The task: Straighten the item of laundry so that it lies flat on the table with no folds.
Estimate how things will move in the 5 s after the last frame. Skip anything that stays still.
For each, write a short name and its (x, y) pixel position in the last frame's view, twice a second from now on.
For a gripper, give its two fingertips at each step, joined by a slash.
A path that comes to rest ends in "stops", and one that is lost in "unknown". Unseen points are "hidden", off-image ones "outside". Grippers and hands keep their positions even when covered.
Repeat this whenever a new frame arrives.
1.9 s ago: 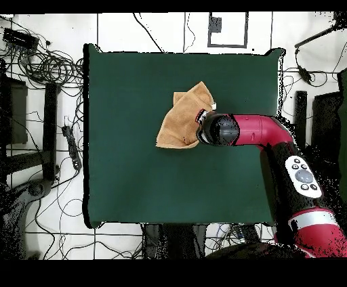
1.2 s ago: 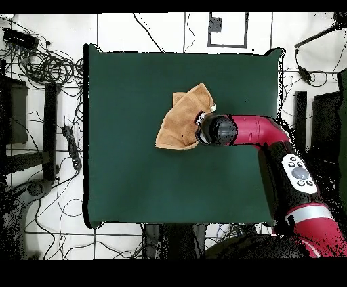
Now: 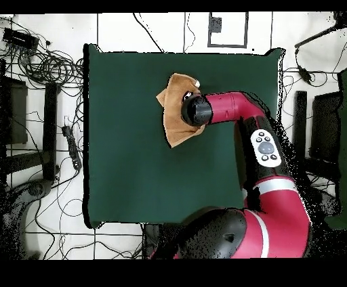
gripper: (194, 98)/(203, 103) (194, 96)/(203, 101) (196, 97)/(205, 102) (212, 97)/(221, 104) (216, 86)/(226, 93) (212, 83)/(221, 89) (212, 83)/(221, 90) (209, 84)/(218, 91) (204, 82)/(212, 88) (207, 81)/(216, 88) (207, 78)/(216, 85)

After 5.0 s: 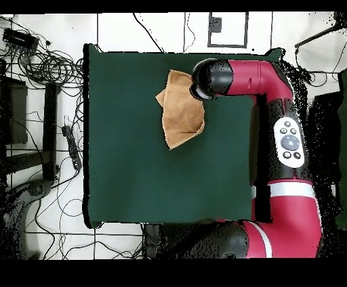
gripper: (206, 78)/(216, 85) (201, 78)/(211, 85) (192, 81)/(201, 86) (186, 84)/(196, 90) (184, 86)/(194, 92) (179, 88)/(190, 93) (176, 90)/(187, 95) (176, 89)/(186, 94) (172, 96)/(182, 101) (168, 105)/(178, 109) (167, 107)/(177, 111)

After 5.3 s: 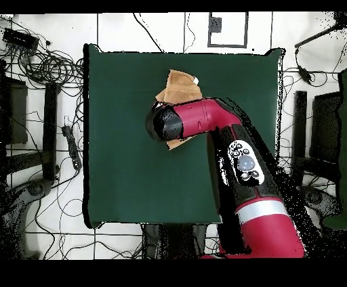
gripper: (167, 108)/(177, 112) (164, 108)/(175, 111) (161, 114)/(172, 117) (160, 119)/(171, 122) (163, 120)/(174, 124) (169, 121)/(179, 125) (165, 121)/(175, 125) (163, 122)/(173, 125) (164, 126)/(174, 129) (166, 133)/(176, 136) (164, 135)/(174, 138)

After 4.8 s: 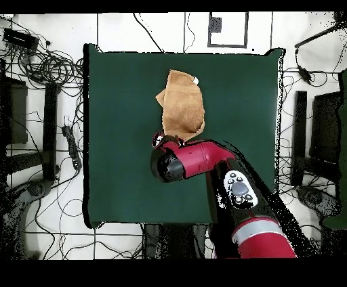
gripper: (166, 134)/(176, 137) (163, 136)/(173, 139) (163, 138)/(173, 141) (167, 138)/(176, 141) (181, 131)/(191, 135) (192, 128)/(201, 132) (188, 124)/(198, 128) (184, 123)/(194, 127) (186, 122)/(196, 126) (186, 122)/(196, 126) (190, 119)/(200, 123)

